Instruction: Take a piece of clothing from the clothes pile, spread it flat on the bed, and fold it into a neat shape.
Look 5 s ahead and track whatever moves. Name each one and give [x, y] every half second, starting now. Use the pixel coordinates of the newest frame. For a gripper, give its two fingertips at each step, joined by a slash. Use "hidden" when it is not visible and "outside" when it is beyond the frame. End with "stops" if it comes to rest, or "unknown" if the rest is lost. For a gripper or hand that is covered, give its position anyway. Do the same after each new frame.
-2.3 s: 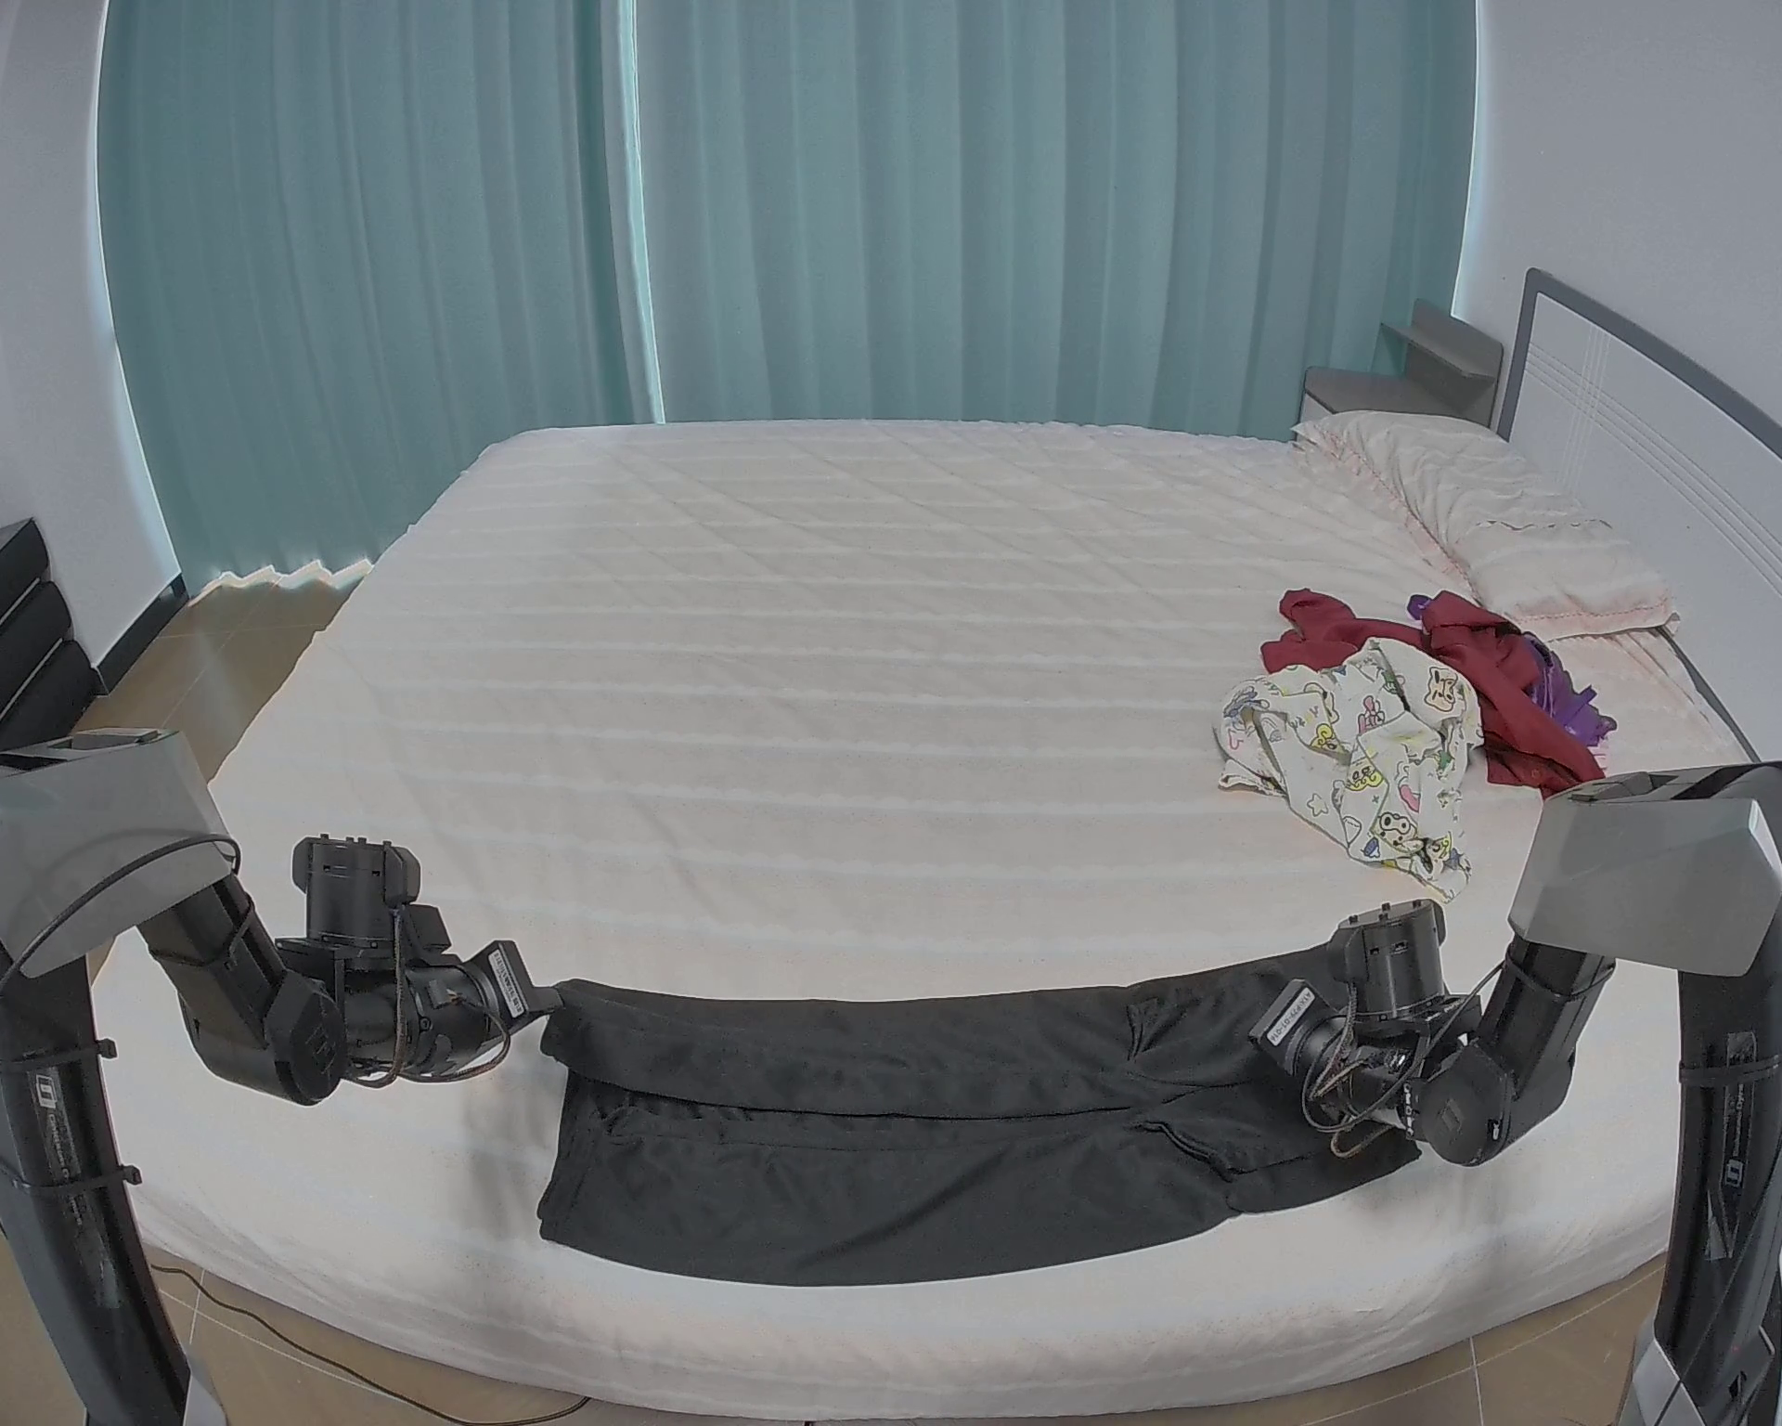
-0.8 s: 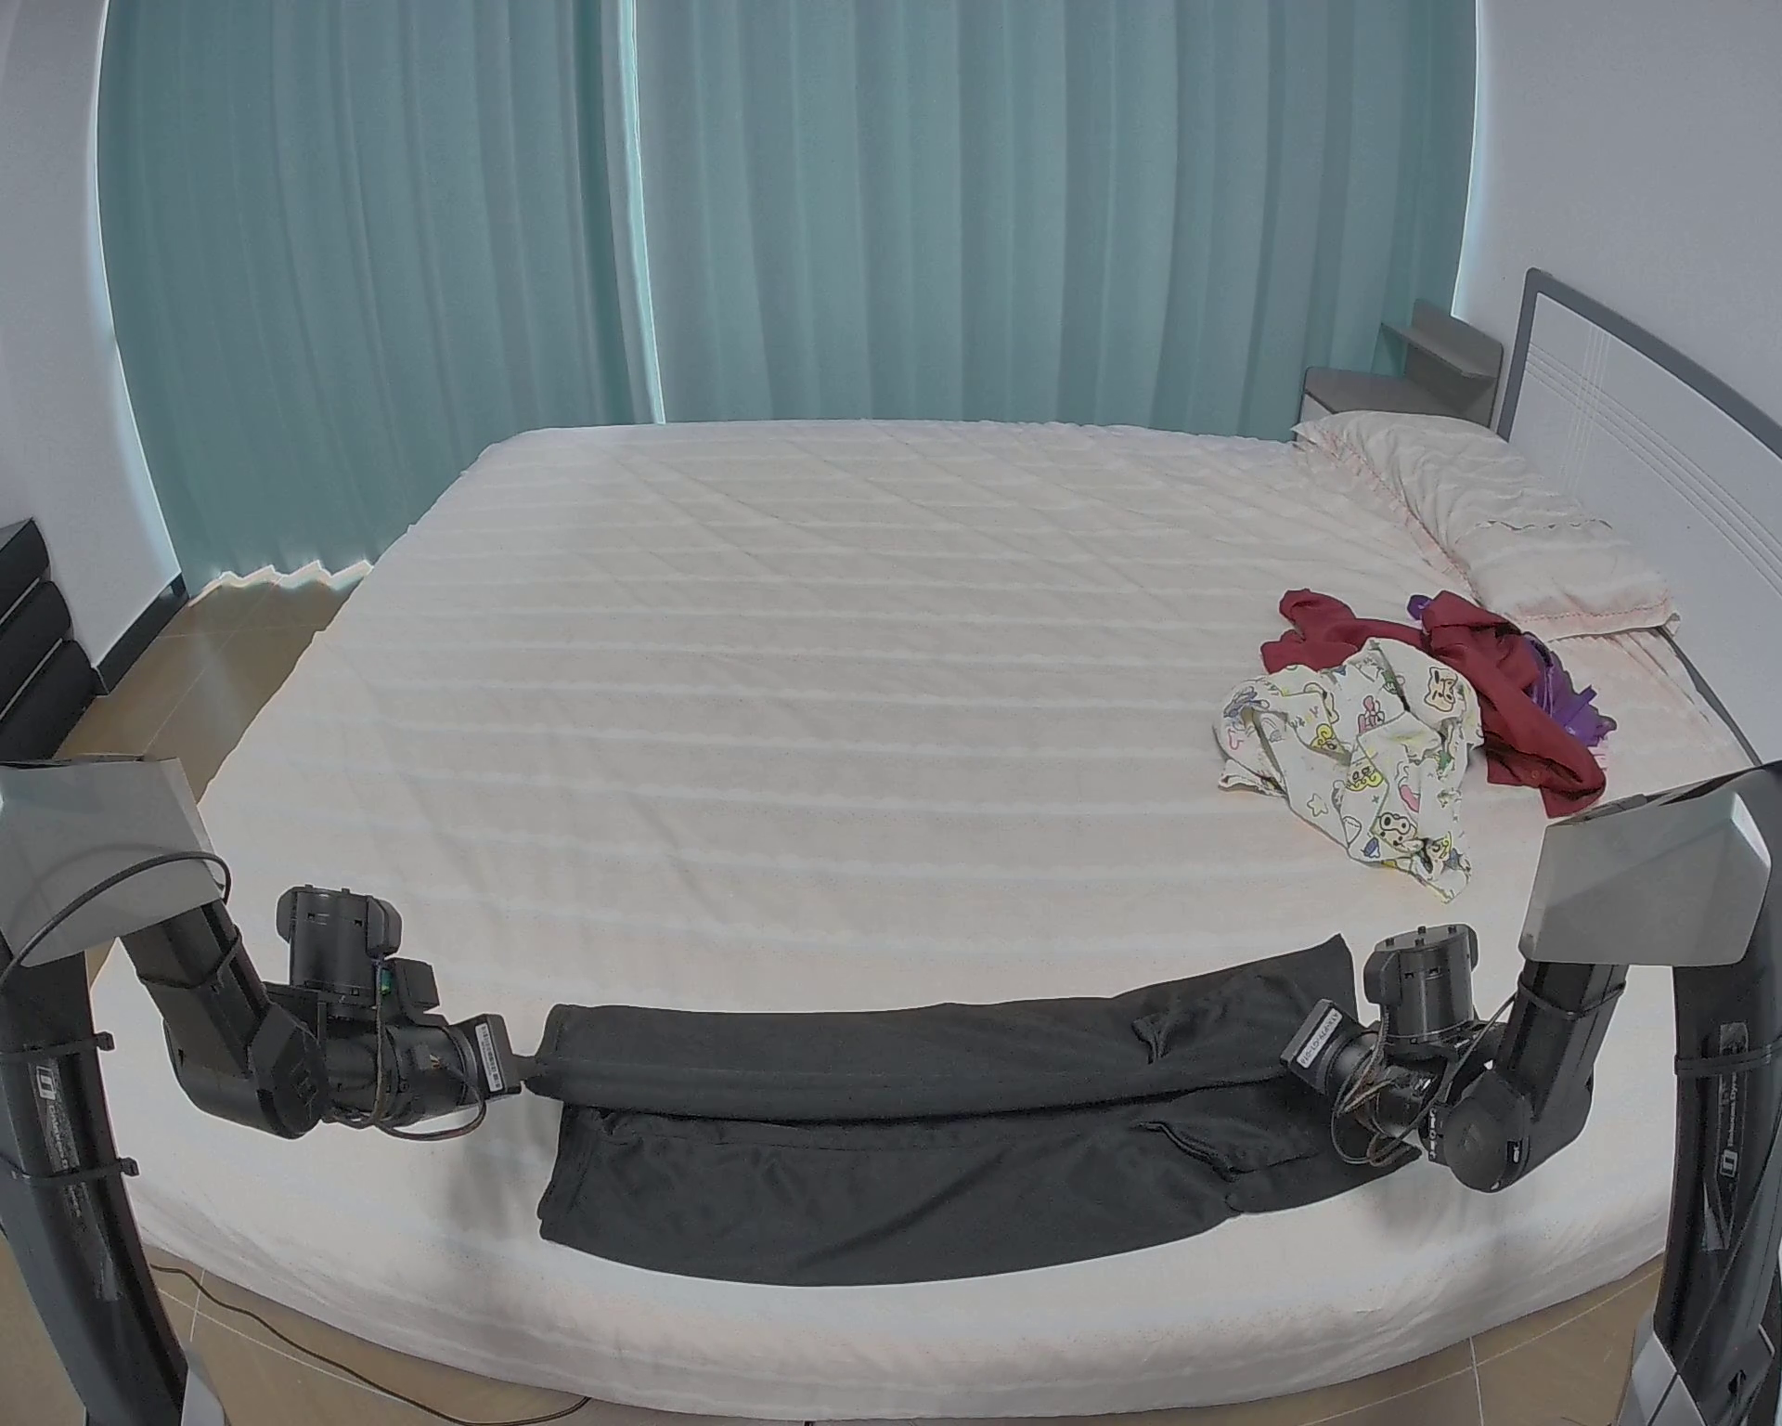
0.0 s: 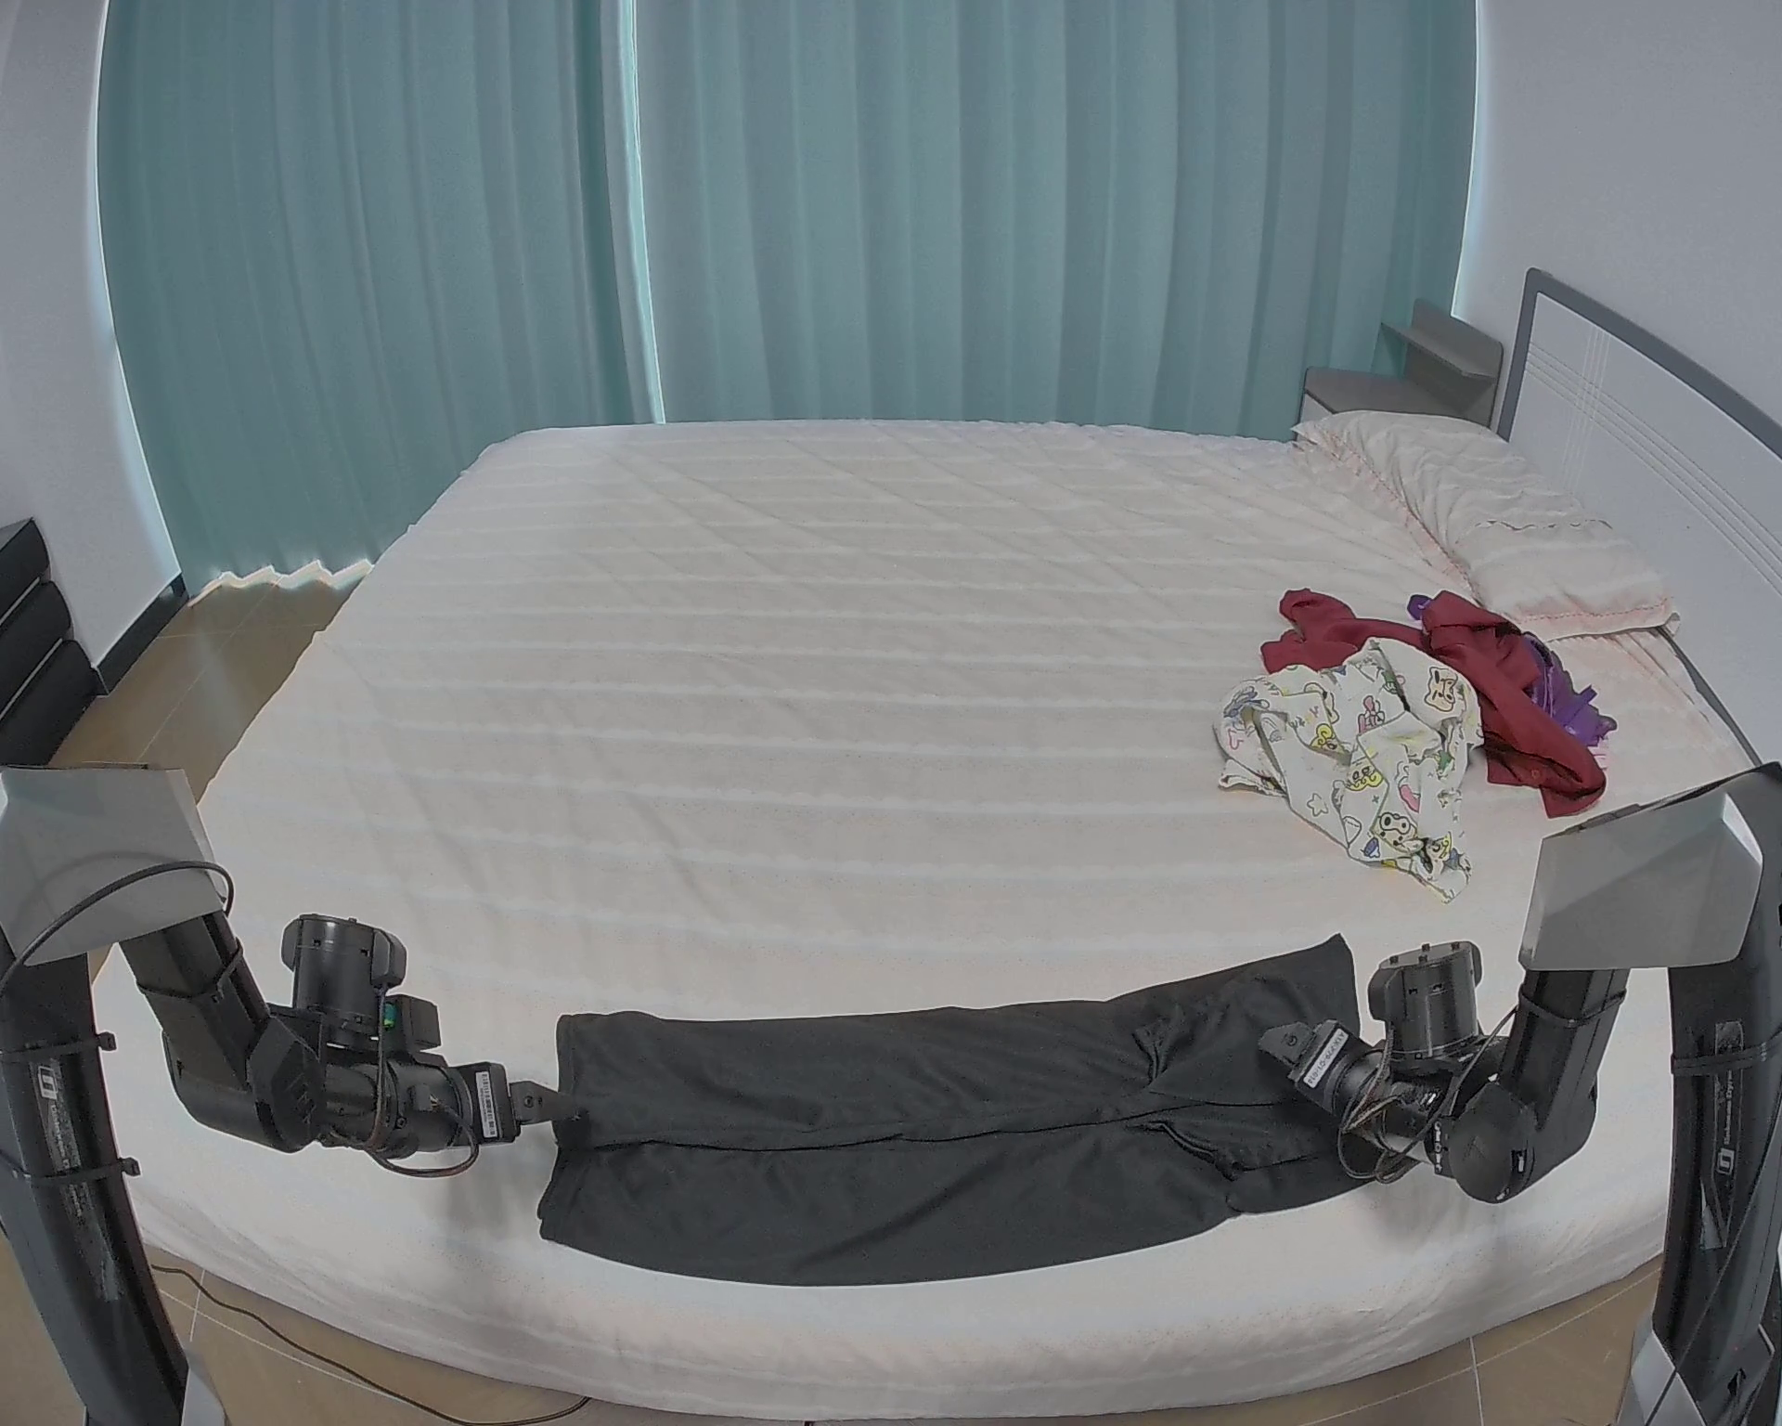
black trousers: [961, 1131] [961, 1131] [961, 1131] [961, 1131] [961, 1131] [961, 1131] [961, 1131] [956, 1130] [922, 1125] [840, 1125] [762, 1125]
robot's left gripper: [468, 1119]/[569, 1106] [479, 1081]/[576, 1048] [482, 1091]/[574, 1046] [501, 1109]/[599, 1078] [533, 1120]/[639, 1102] [551, 1125]/[661, 1121] [591, 1136]/[705, 1136] [614, 1131]/[623, 1131] [536, 1096]/[545, 1095] [423, 1049]/[431, 1046] [315, 993]/[322, 989]
robot's right gripper: [1271, 1037]/[1351, 1098] [1298, 1006]/[1371, 1074] stops

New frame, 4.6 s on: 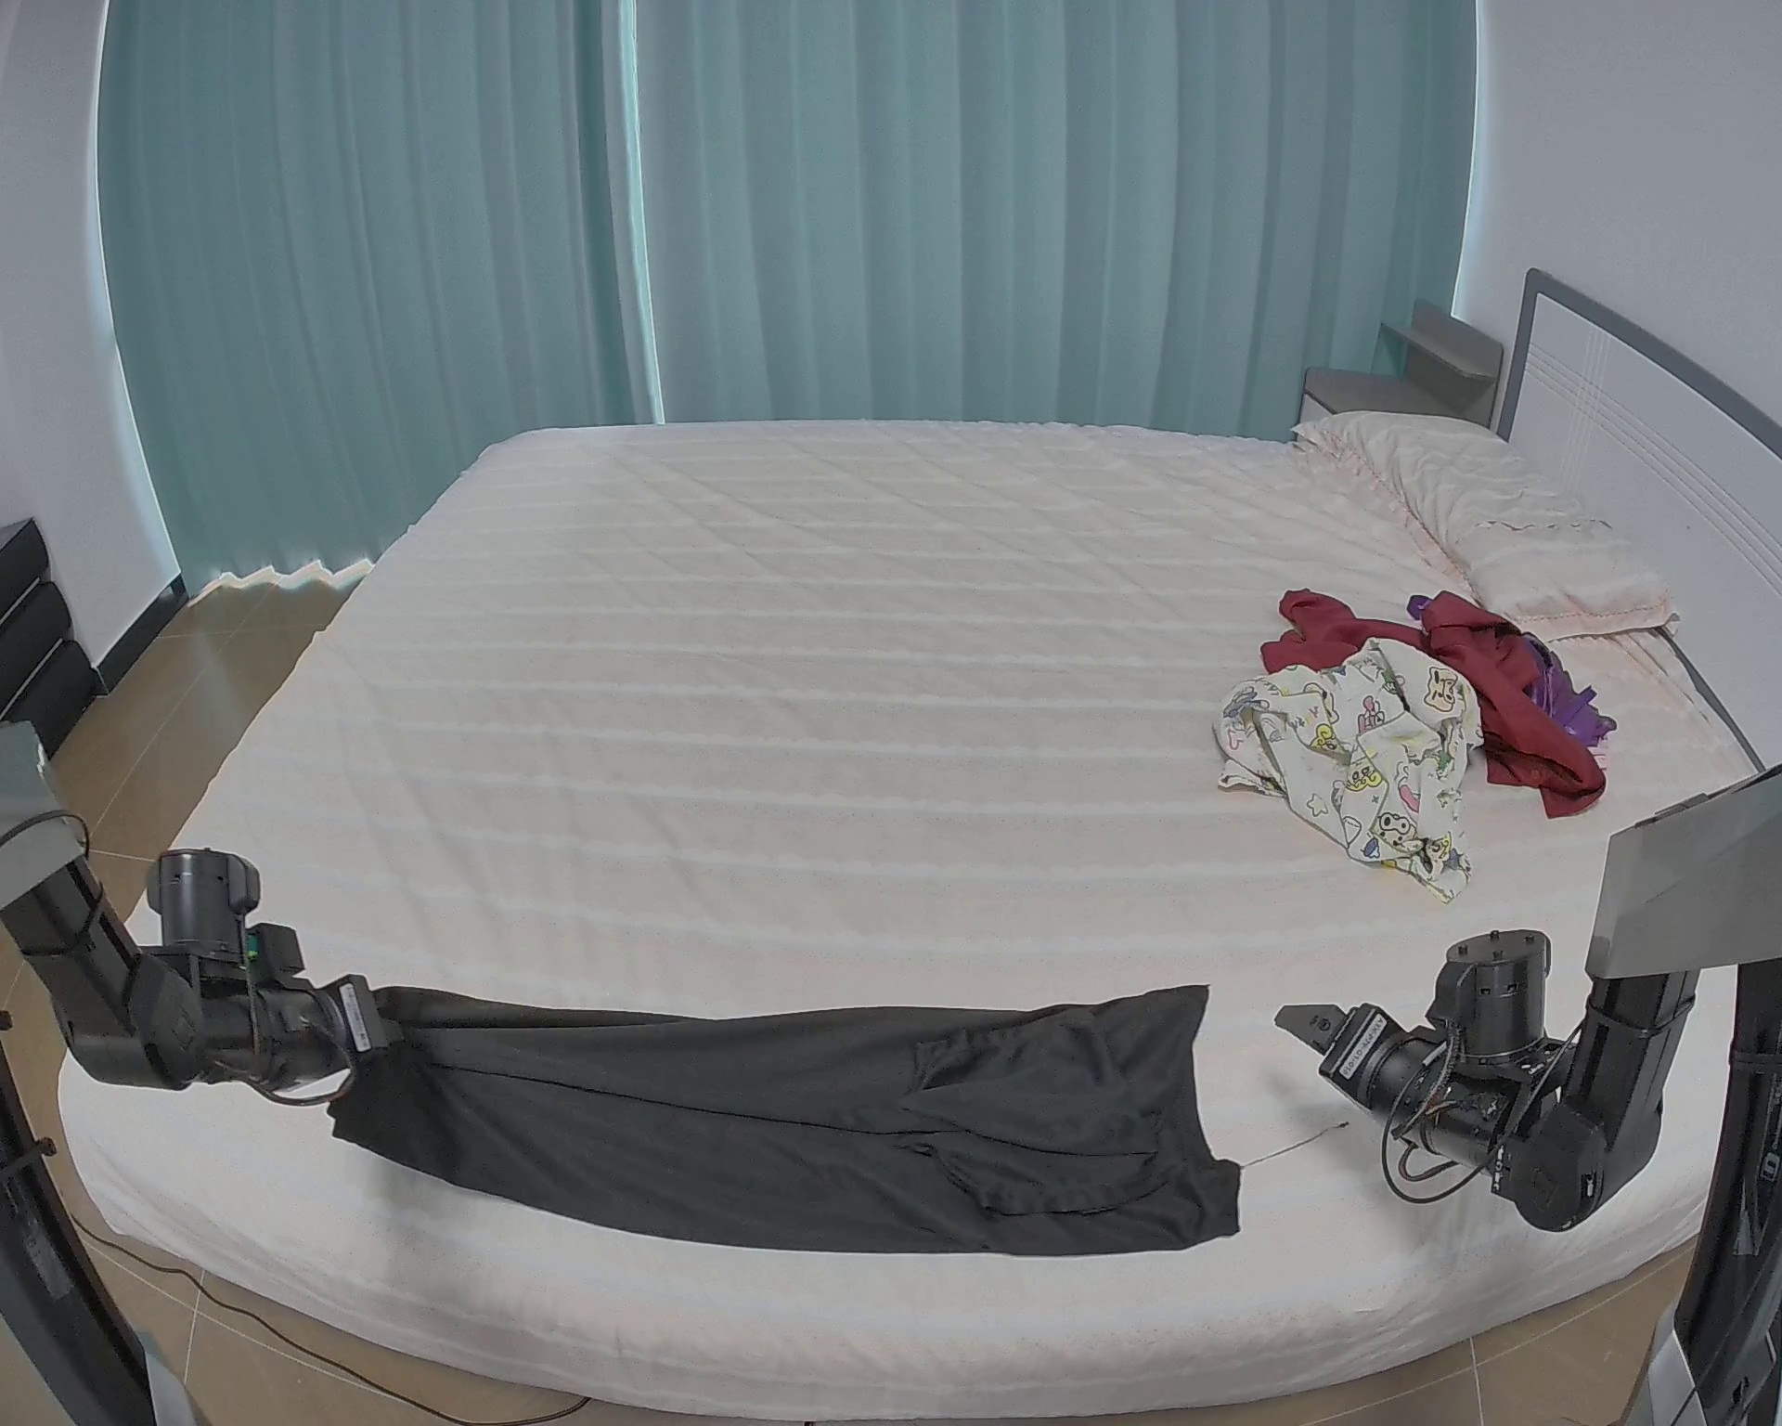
black trousers: [824, 1125] [754, 1126] [788, 1131] [869, 1136] [899, 1136] [930, 1136] [932, 1136] stops
robot's left gripper: [389, 1035]/[396, 1032] [328, 992]/[335, 988] [500, 1041]/[510, 1039] [768, 1116]/[781, 1116] [932, 1122]/[946, 1123] [1027, 1120]/[1039, 1119] [1044, 1075]/[1055, 1073] [1027, 1088]/[1135, 1062] [929, 1127]/[1046, 1094] [782, 1141]/[893, 1090] [747, 1116]/[854, 1058]

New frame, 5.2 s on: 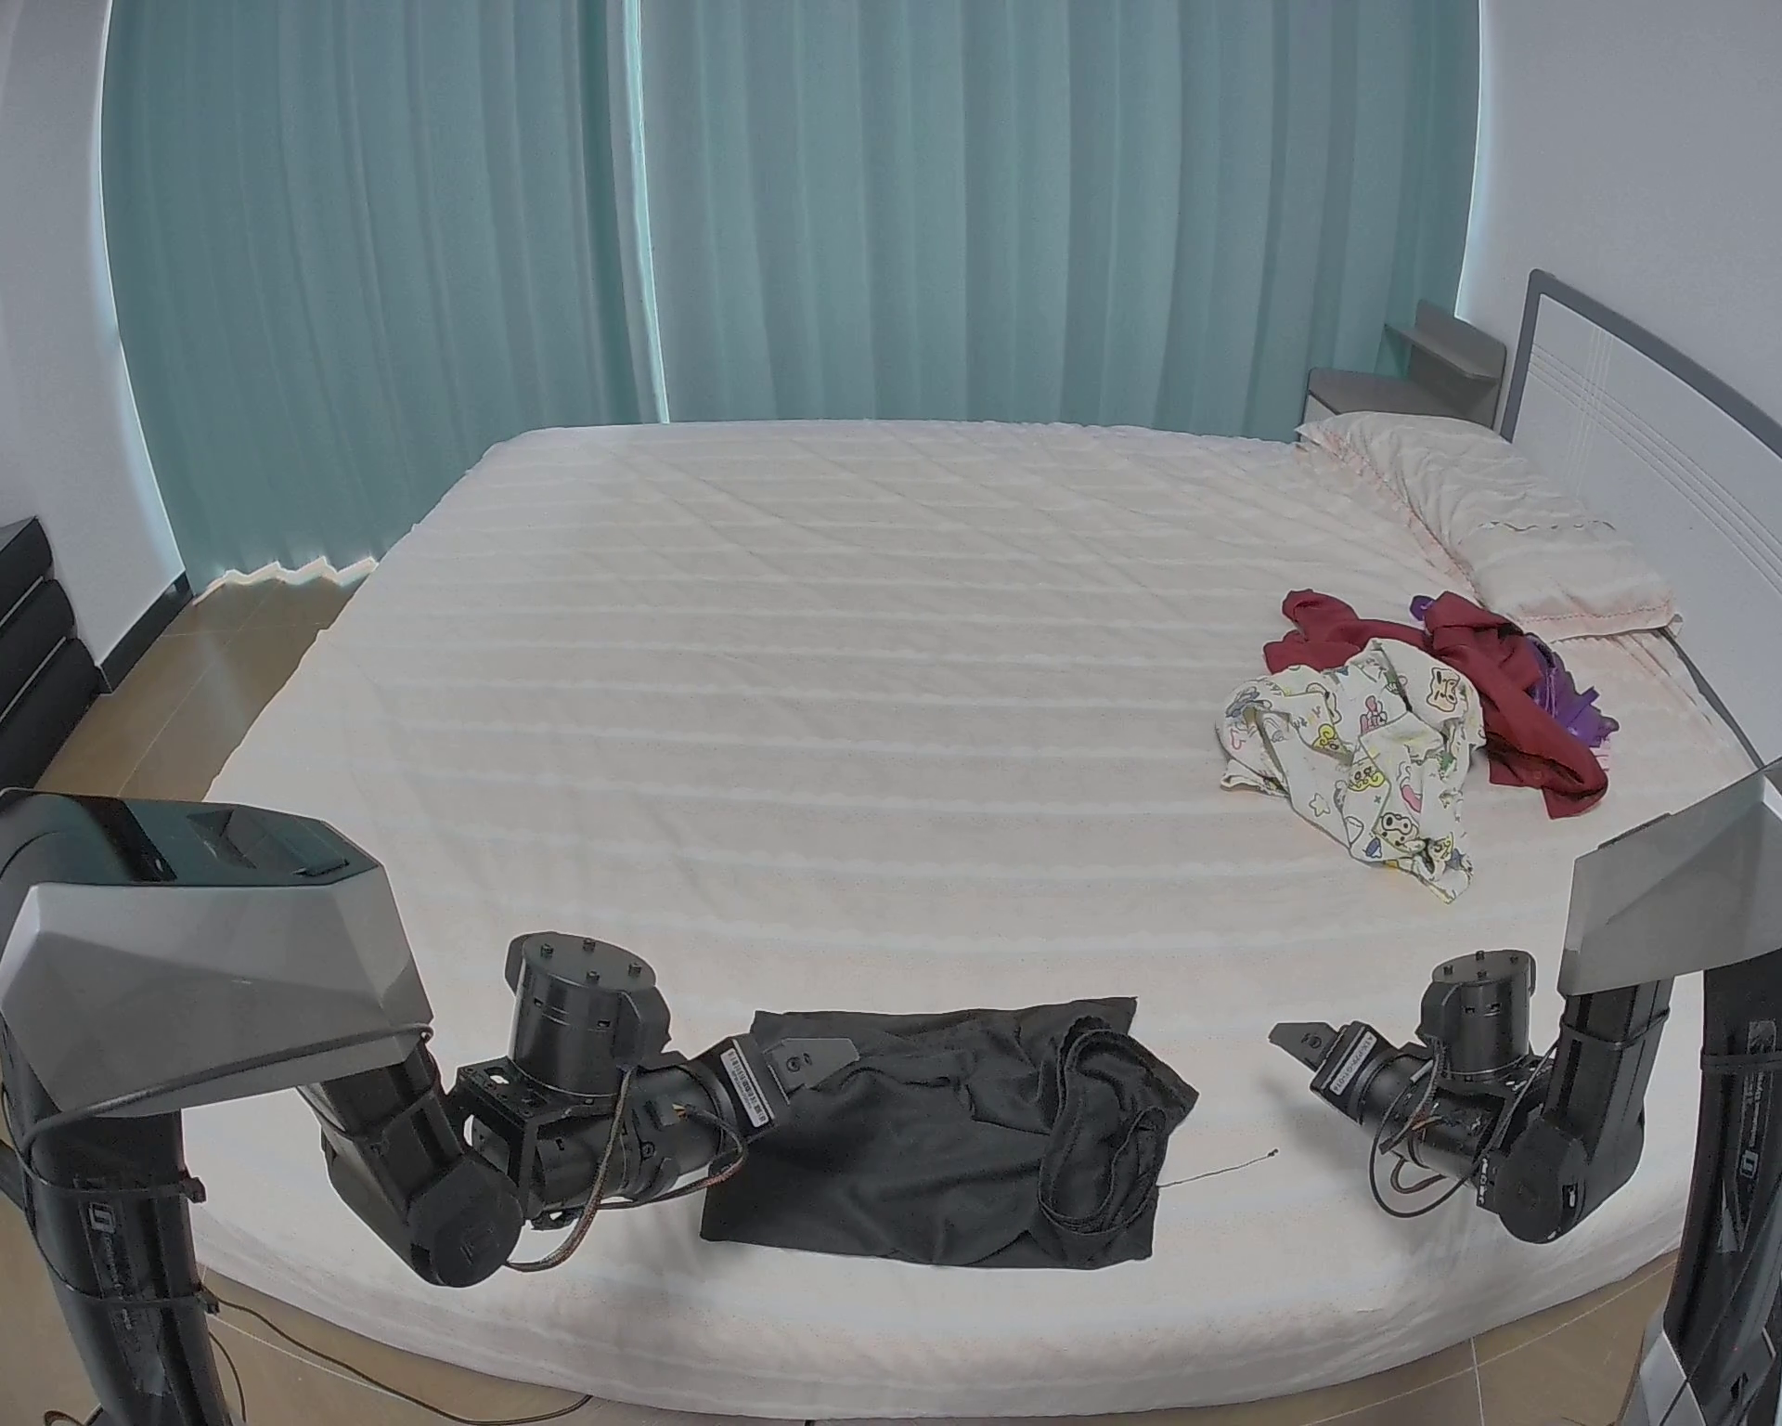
black trousers: [947, 1136] [1037, 1132] [1064, 1146] [1071, 1179] stops
robot's left gripper: [737, 1108]/[843, 1049] [718, 1103]/[820, 1042] [718, 1113]/[822, 1053] [715, 1124]/[818, 1066] [714, 1128]/[818, 1071] [714, 1130]/[818, 1074] [715, 1132]/[819, 1075] [715, 1132]/[819, 1076] [715, 1133]/[819, 1076] [723, 1120]/[830, 1061] [779, 1050]/[889, 990]
robot's right gripper: [1279, 1031]/[1356, 1094] [1272, 1011]/[1353, 1068] [1216, 1029]/[1317, 1061] [1178, 1053]/[1289, 1056] [1224, 1078]/[1230, 1078] [1308, 1101]/[1314, 1101] [1302, 1141]/[1368, 1135] [1255, 1045]/[1348, 1077] [1259, 1053]/[1271, 1058] [1300, 1001]/[1304, 1003] [1301, 1015]/[1305, 1017]

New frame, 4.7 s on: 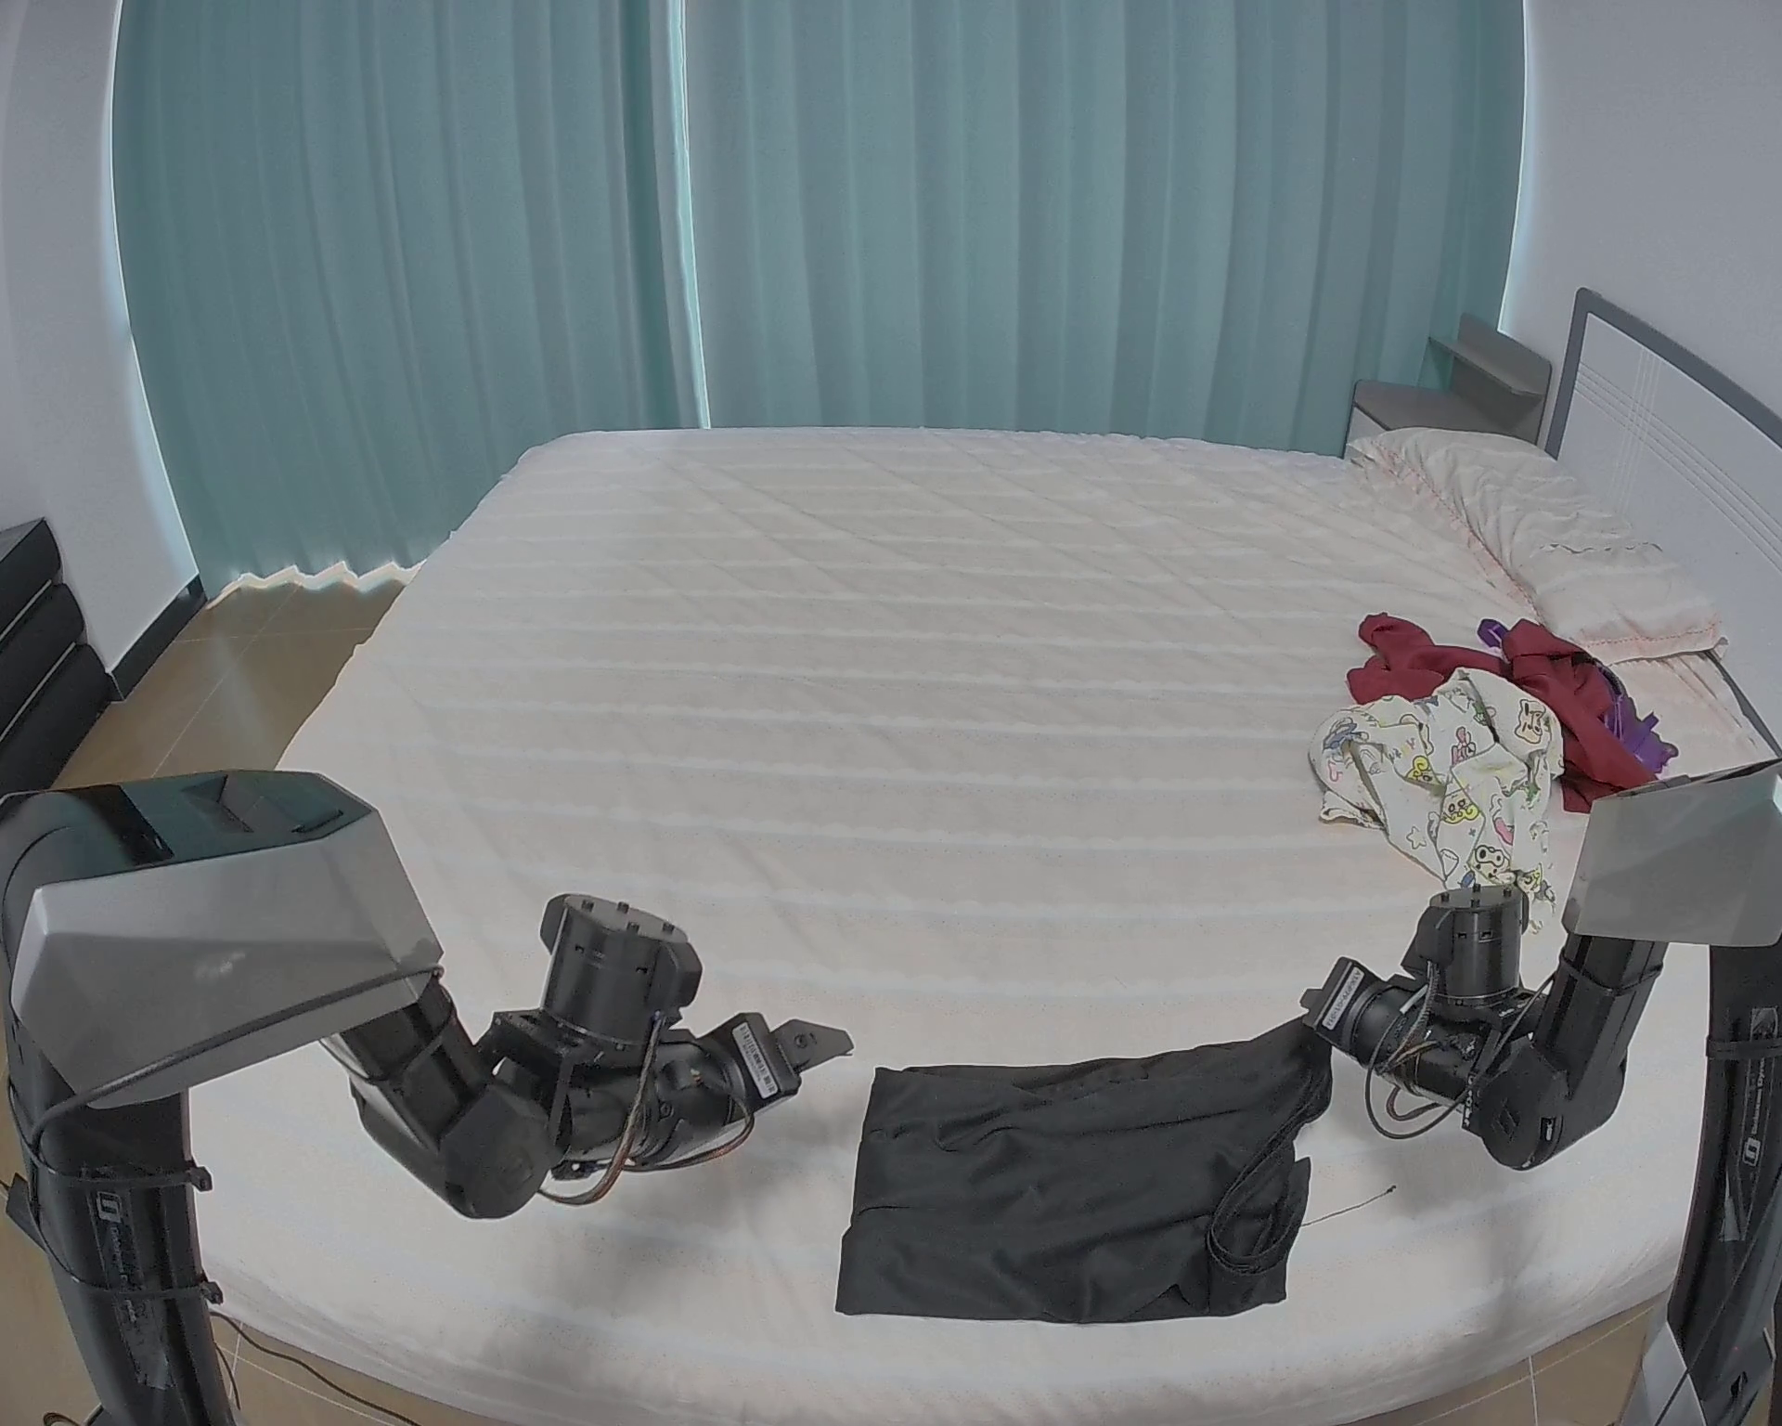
black trousers: [1080, 1181] [1078, 1184] [1078, 1184] [1070, 1179] [1051, 1168] [1034, 1158] stops
robot's left gripper: [735, 1104]/[844, 1042] [800, 1075]/[914, 1031] [851, 1071]/[969, 1046] [865, 1088]/[985, 1082] [896, 1057]/[904, 1056] [836, 1017]/[843, 1015] stops
robot's right gripper: [1307, 996]/[1311, 999] [1289, 1026]/[1294, 1029] [1284, 1028]/[1288, 1030] [1285, 1023]/[1289, 1026] [1289, 1028]/[1293, 1031] [1284, 1008]/[1288, 1011] [1245, 986]/[1291, 1011] [1200, 1078]/[1298, 1086] [1148, 1195]/[1261, 1164] [1244, 1241]/[1356, 1193] [1289, 1223]/[1398, 1181]

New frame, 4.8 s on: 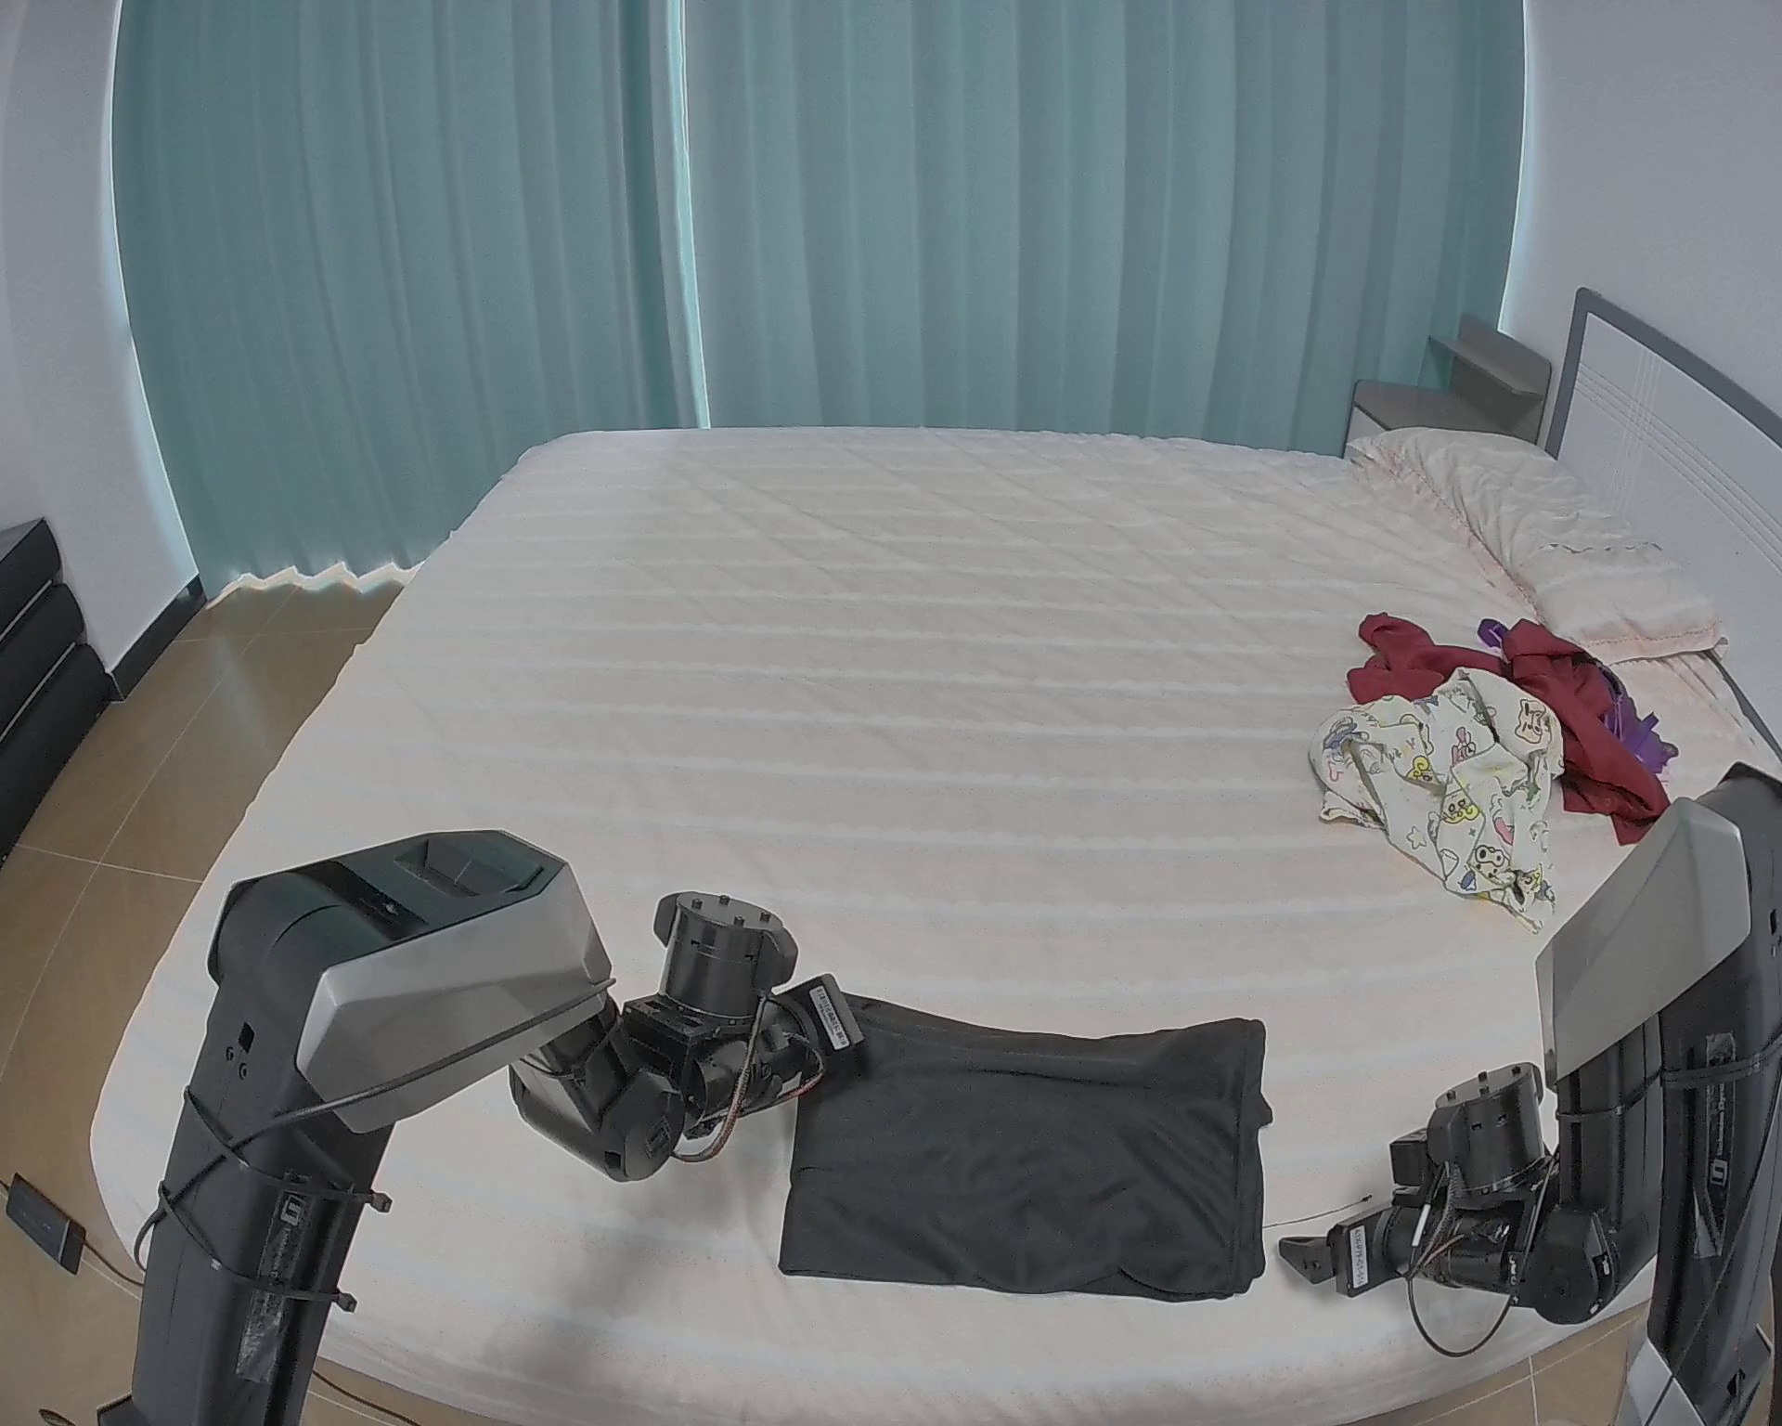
robot's right gripper: [1290, 1241]/[1400, 1196] [1224, 1228]/[1327, 1202] [1167, 1265]/[1253, 1253] [1242, 1274]/[1250, 1273] [1206, 1262]/[1295, 1248] [1213, 1071]/[1301, 1089] [1200, 1015]/[1270, 1042] [1246, 1016]/[1250, 1018] [1238, 998]/[1279, 1021] [1212, 1059]/[1299, 1078] [1169, 1124]/[1262, 1126]

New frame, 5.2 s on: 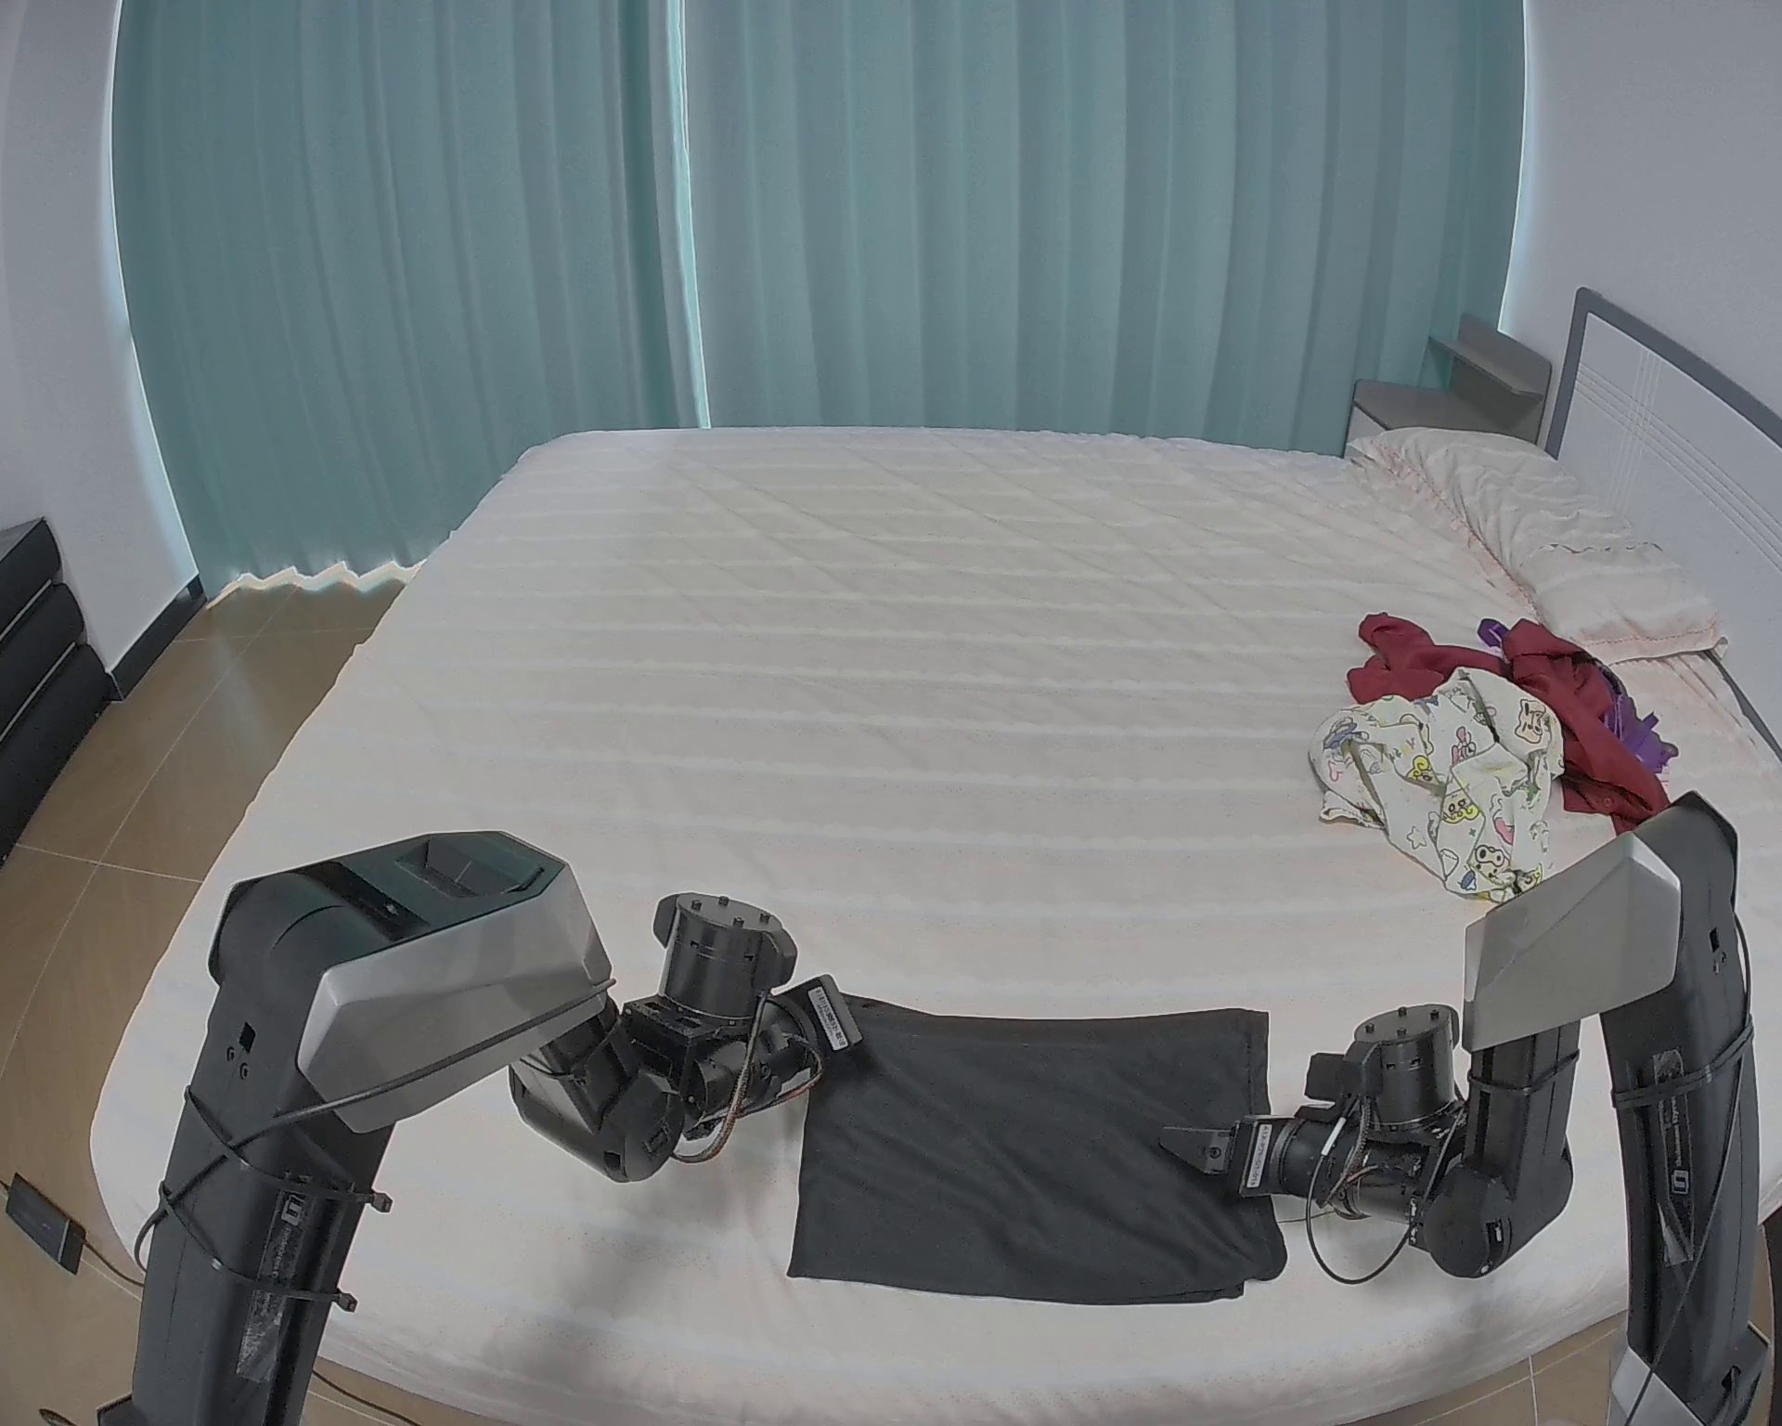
robot's left gripper: [823, 1012]/[830, 1010] [823, 1014]/[829, 1011] [816, 1015]/[837, 1006] [761, 1065]/[867, 1030] [822, 1111]/[939, 1105] [801, 1126]/[920, 1125] [815, 1118]/[917, 1118] [868, 1122]/[880, 1122] [880, 1117]/[893, 1116] [883, 1108]/[896, 1107] [881, 1097]/[894, 1096]
robot's right gripper: [1170, 1129]/[1265, 1129] [1138, 1143]/[1236, 1139] [1117, 1138]/[1215, 1137] [1120, 1140]/[1217, 1140] [1120, 1142]/[1218, 1142] [1111, 1147]/[1209, 1146] [1107, 1148]/[1205, 1147] [1151, 1147]/[1160, 1148] [1161, 1142]/[1170, 1143] [1164, 1134]/[1174, 1135] [1172, 1124]/[1181, 1125]

